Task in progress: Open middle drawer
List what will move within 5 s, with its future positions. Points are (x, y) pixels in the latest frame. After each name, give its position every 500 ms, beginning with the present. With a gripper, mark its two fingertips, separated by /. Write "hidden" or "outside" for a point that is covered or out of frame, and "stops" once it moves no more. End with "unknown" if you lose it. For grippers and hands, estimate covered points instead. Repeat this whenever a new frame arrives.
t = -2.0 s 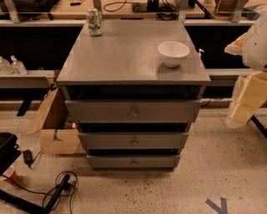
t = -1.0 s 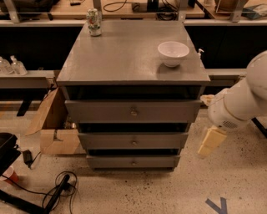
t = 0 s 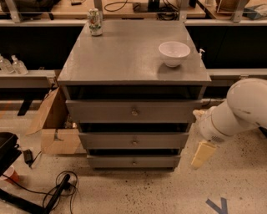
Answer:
robot gripper: (194, 112)/(194, 167) (194, 128)/(197, 181) (192, 138)/(196, 187) (187, 140)/(192, 186) (182, 140)/(188, 184) (174, 138)/(183, 180) (161, 134)/(173, 172) (162, 131)/(171, 167) (163, 127)/(170, 162) (165, 126)/(167, 157) (165, 134)/(166, 152)

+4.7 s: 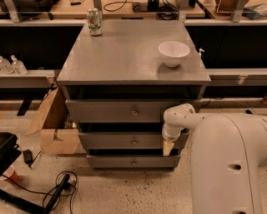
grey drawer with brass knob: (134, 138) (134, 139) (134, 141) (134, 143) (134, 144) (134, 145) (134, 146) (134, 147) (134, 148) (134, 149) (134, 150)
robot gripper: (165, 127)/(166, 155) (166, 137)/(166, 151) (167, 142)/(167, 149) (168, 143)/(169, 148) (168, 145)/(169, 150) (170, 148)/(171, 153) (171, 150)/(172, 155) (172, 151)/(173, 156) (173, 153)/(174, 158) (174, 155)/(175, 160) (175, 157)/(177, 162)

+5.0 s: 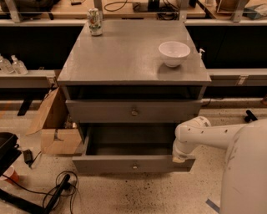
grey drawer with brass knob: (134, 150) (134, 150) (134, 150) (134, 150) (134, 150) (134, 153) (134, 155) (134, 157) stops
robot gripper: (175, 157)/(177, 162) (175, 157)/(177, 162) (175, 157)/(176, 162) (175, 147)/(176, 174) (175, 140)/(176, 178) (177, 152)/(178, 178) (179, 164)/(180, 177) (182, 173)/(183, 178) (184, 174)/(185, 179) stops

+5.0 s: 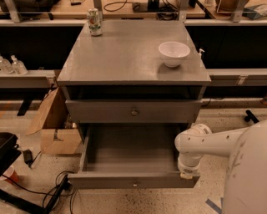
robot gripper: (184, 174)/(186, 178) (184, 175)/(186, 179) (184, 175)/(186, 180) (184, 170)/(186, 182) (183, 158)/(185, 184) (181, 153)/(184, 181) (178, 161)/(180, 166) (169, 158)/(171, 162) (164, 159)/(166, 164) (162, 161)/(164, 166) (163, 167)/(165, 171)

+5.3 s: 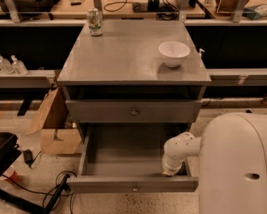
robot gripper: (165, 172)/(166, 176) (166, 176)/(167, 180) (166, 177)/(168, 182) (166, 178)/(168, 182) (166, 178)/(168, 182) (166, 178)/(168, 182) (167, 178)/(169, 183) (167, 179)/(168, 183) (168, 175)/(170, 179) (172, 165)/(174, 169) (185, 144)/(188, 149)

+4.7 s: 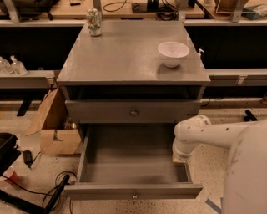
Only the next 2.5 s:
robot gripper: (175, 158)/(177, 163) (190, 137)/(193, 142) (212, 122)/(214, 128) (227, 122)/(229, 129) (234, 122)/(236, 130) (231, 113)/(237, 142)

